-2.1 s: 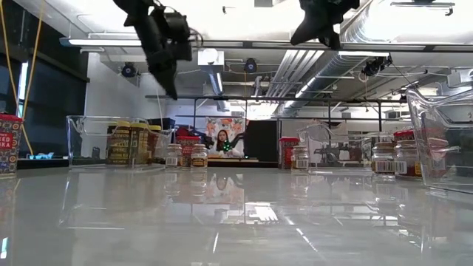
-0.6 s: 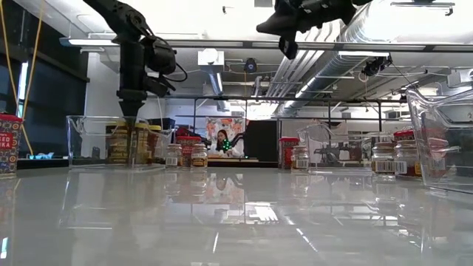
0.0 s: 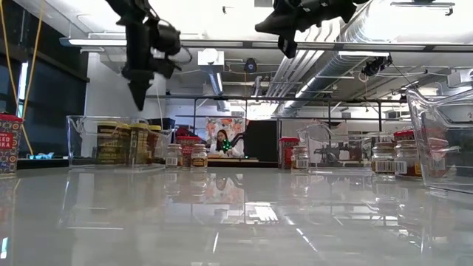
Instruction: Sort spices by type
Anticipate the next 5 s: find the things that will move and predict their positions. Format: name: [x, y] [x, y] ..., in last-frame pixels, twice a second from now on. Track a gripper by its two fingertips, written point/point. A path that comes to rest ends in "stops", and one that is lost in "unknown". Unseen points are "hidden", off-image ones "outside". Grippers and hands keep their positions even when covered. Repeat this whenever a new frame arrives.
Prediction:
brown spice can with yellow lid: [138, 143] [138, 143] [139, 143] [142, 143] [147, 143] stops
robot's left gripper: [141, 109]/[141, 109] [131, 116]/[131, 116] [132, 122]/[132, 122] [139, 123]/[139, 123] [143, 123]/[143, 123] [149, 105]/[149, 105] [151, 48]/[151, 48] [161, 5]/[161, 5] outside outside outside
robot's right gripper: [257, 28]/[257, 28] [257, 28]/[257, 28] [257, 28]/[257, 28] [257, 28]/[257, 28] [257, 28]/[257, 28] [257, 28]/[257, 28] [257, 27]/[257, 27] outside outside outside outside

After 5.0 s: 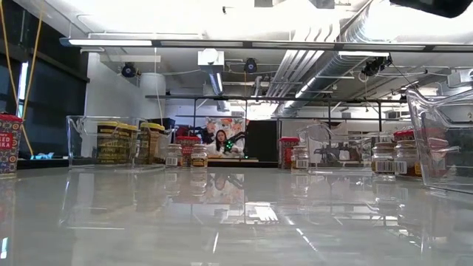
brown spice can with yellow lid: hidden hidden hidden [237, 134] [211, 137] [185, 140] [180, 141] stops
robot's left gripper: outside outside outside outside outside outside [211, 47]/[208, 30] [192, 104]/[189, 93] [189, 120]/[188, 112] [177, 139]/[176, 134] [181, 138]/[179, 135]
robot's right gripper: outside outside [343, 51]/[343, 51] [226, 95]/[226, 95] [183, 87]/[183, 87] outside outside outside stops

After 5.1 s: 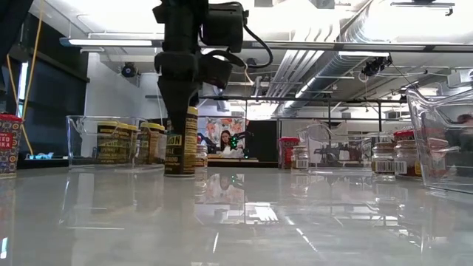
brown spice can with yellow lid: [180, 141] [164, 81] [140, 78] [141, 108] [139, 128] [139, 139] [141, 143] stops
robot's left gripper: [180, 137]/[178, 134] [168, 76]/[169, 74] [133, 69]/[140, 68] [136, 107]/[147, 106] [130, 125]/[143, 124] [133, 133]/[150, 132] [138, 122]/[155, 120] [137, 93]/[152, 90] [162, 25]/[171, 7] outside outside
robot's right gripper: outside outside outside outside outside outside outside outside [356, 41]/[363, 46] [394, 106]/[428, 104] [409, 137]/[441, 136]

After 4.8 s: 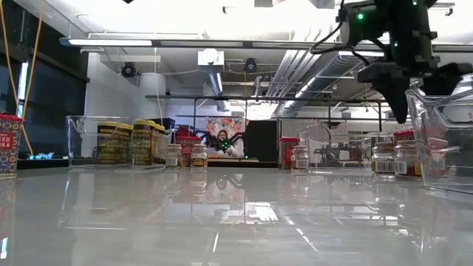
red smoked paprika tin: [414, 153] [414, 153] [408, 150] [399, 137] [380, 124] [372, 136] [372, 151] stops
small glass spice jar: [384, 160] [383, 160] [378, 160] [371, 160] [366, 160] stops
robot's right gripper: [401, 124]/[433, 123] [417, 156]/[447, 156] [402, 142]/[424, 143] [394, 109]/[412, 113] [361, 92]/[377, 94] [362, 134]/[378, 134] [360, 146]/[380, 145] [355, 131]/[375, 133] [322, 99]/[338, 107] [273, 122]/[274, 123] [283, 135]/[283, 135]

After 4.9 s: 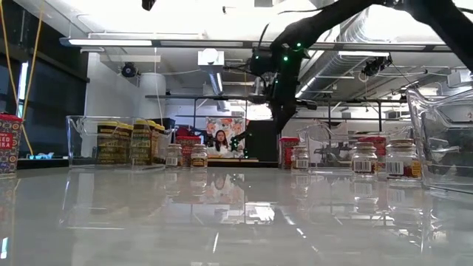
red smoked paprika tin: [289, 153] [285, 153] [301, 152] [317, 152] [325, 152] [325, 152] [325, 152] [325, 152] [326, 152] [331, 135] [335, 118]
robot's left gripper: outside outside outside outside outside [186, 2]/outside [186, 1]/outside [186, 1]/outside [186, 1]/outside [185, 3]/outside [184, 5]/outside
robot's right gripper: [277, 133]/[277, 133] [280, 139]/[280, 139] [271, 136]/[271, 136] [318, 128]/[318, 128] [330, 76]/[330, 76] [325, 92]/[336, 95] [330, 82]/[355, 96] [313, 132]/[335, 134] [310, 142]/[333, 144] [334, 136]/[347, 137] [329, 85]/[344, 85]

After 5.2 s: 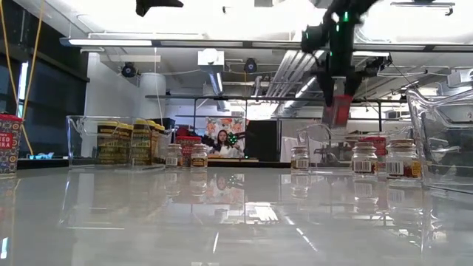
red smoked paprika tin: [337, 112] [345, 123] [353, 135] [360, 146] [360, 152] stops
robot's left gripper: [184, 6]/outside [184, 6]/outside [184, 6]/outside [184, 6]/outside [184, 6]/outside [184, 6]/outside [163, 32]/[171, 12] [52, 59]/[69, 54] outside outside outside
robot's right gripper: [330, 108]/[345, 108] [352, 136]/[367, 133] [351, 137]/[366, 134] [346, 141]/[367, 138] [345, 137]/[370, 134] [352, 126]/[364, 124] [315, 100]/[321, 102] [301, 94]/[312, 99] [296, 93]/[307, 97] [295, 92]/[306, 97] [297, 87]/[307, 94]

